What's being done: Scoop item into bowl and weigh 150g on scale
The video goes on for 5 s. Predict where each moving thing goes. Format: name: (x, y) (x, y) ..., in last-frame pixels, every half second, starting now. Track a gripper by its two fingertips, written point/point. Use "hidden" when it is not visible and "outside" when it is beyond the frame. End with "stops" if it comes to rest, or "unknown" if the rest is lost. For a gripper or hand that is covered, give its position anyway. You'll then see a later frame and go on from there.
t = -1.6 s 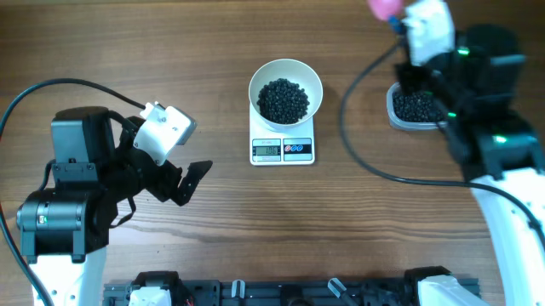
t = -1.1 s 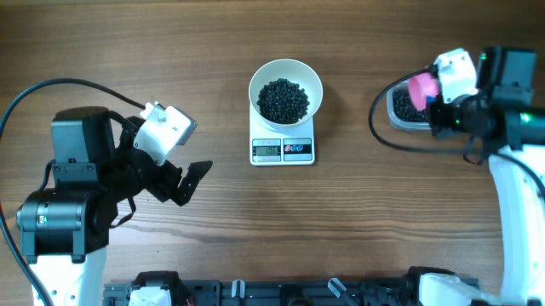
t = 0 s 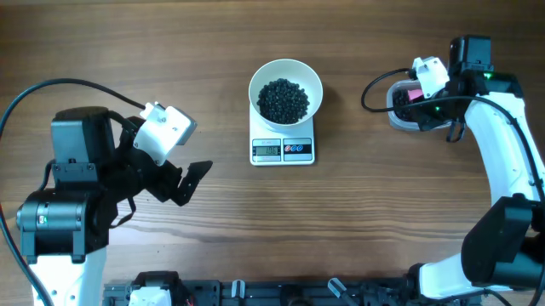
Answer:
pink scoop with blue handle: (419, 99) (418, 107) (417, 111) (420, 110) (423, 108) (439, 108) (423, 93) (366, 80) (313, 77) (307, 74) (303, 78)
robot's right gripper: (421, 113)/(421, 113) (428, 117)/(428, 117) (424, 117)/(425, 117) (429, 120)/(430, 120) (434, 117)/(435, 118) (456, 121)/(457, 122) (453, 110)/(454, 111) (377, 77)/(377, 77) (322, 85)/(323, 85) (321, 83)/(322, 83) (316, 88)/(317, 88)

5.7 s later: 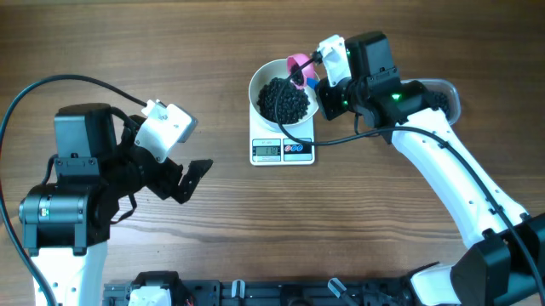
pink scoop with blue handle: (306, 76) (303, 76) (305, 73) (303, 76) (298, 85) hidden hidden hidden hidden (414, 106) (424, 110)
robot's right gripper: (318, 87)/(319, 86) (313, 88)/(314, 88) (316, 86)/(317, 85) (315, 90)/(316, 89) (312, 96)/(313, 96) (315, 87)/(316, 86) (440, 85)/(441, 84) (438, 106)/(439, 105) (411, 110)/(412, 110) (418, 115)/(419, 115) (439, 118)/(440, 118)

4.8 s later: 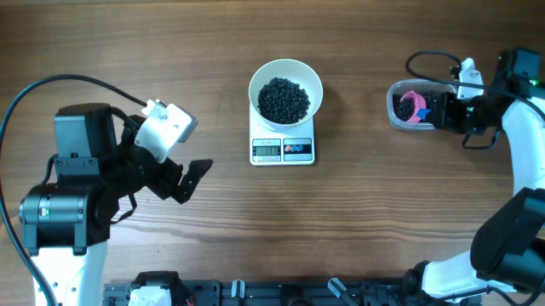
pink scoop with blue handle: (419, 110) (432, 110) (419, 89) (365, 73) (301, 65) (305, 68) (309, 72) (311, 72) (313, 73) (317, 74) (316, 69)
robot's right gripper: (429, 118)/(429, 118) (445, 117)/(446, 118) (434, 107)/(435, 107) (384, 69)/(384, 70) (312, 77)/(313, 77) (319, 86)/(320, 86) (320, 84)/(321, 84) (320, 83)/(321, 83) (322, 86)/(323, 86) (325, 84)/(326, 84) (324, 81)/(325, 81)

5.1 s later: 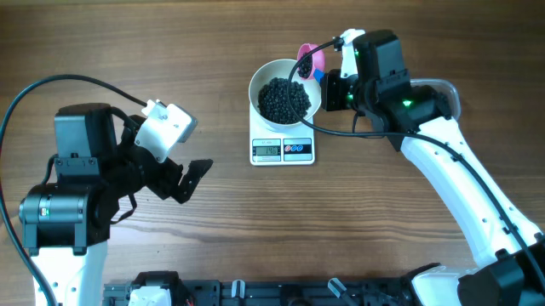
pink scoop with blue handle: (315, 68) (306, 73) (302, 73) (300, 68) (300, 67) (297, 59) (297, 59) (334, 35) (368, 58) (402, 80) (429, 99)
robot's right gripper: (324, 81)/(325, 81) (314, 85)/(315, 85) (311, 84)/(312, 84) (310, 85)/(311, 85) (310, 82)/(311, 82) (308, 73)/(308, 73) (307, 72)/(308, 73) (342, 51)/(343, 51) (389, 74)/(390, 75) (421, 94)/(422, 94) (438, 106)/(439, 106)

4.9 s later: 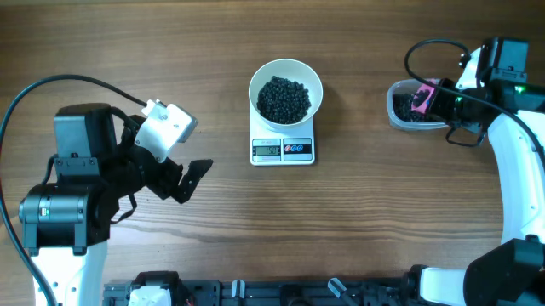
pink scoop with blue handle: (429, 99) hidden hidden hidden (443, 85) (430, 151) (383, 149) (377, 157) (380, 160) (378, 166) (378, 166)
robot's right gripper: (435, 106)/(436, 107) (441, 106)/(442, 106) (447, 102)/(448, 102) (444, 98)/(445, 98) (442, 105)/(443, 105) (443, 191)/(444, 192) (385, 167)/(385, 167) (381, 173)/(381, 174) (381, 168)/(384, 179) (388, 162)/(396, 188) (413, 127)/(411, 138)

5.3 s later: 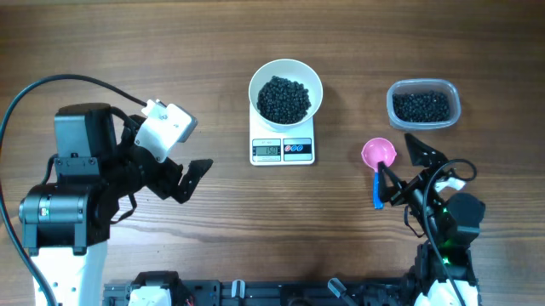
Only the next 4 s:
robot's right gripper: (404, 136)/(379, 162) (385, 143)/(392, 155) (389, 154)/(420, 151) (390, 157)/(427, 151) (389, 157)/(433, 149) (384, 159)/(429, 151) stops

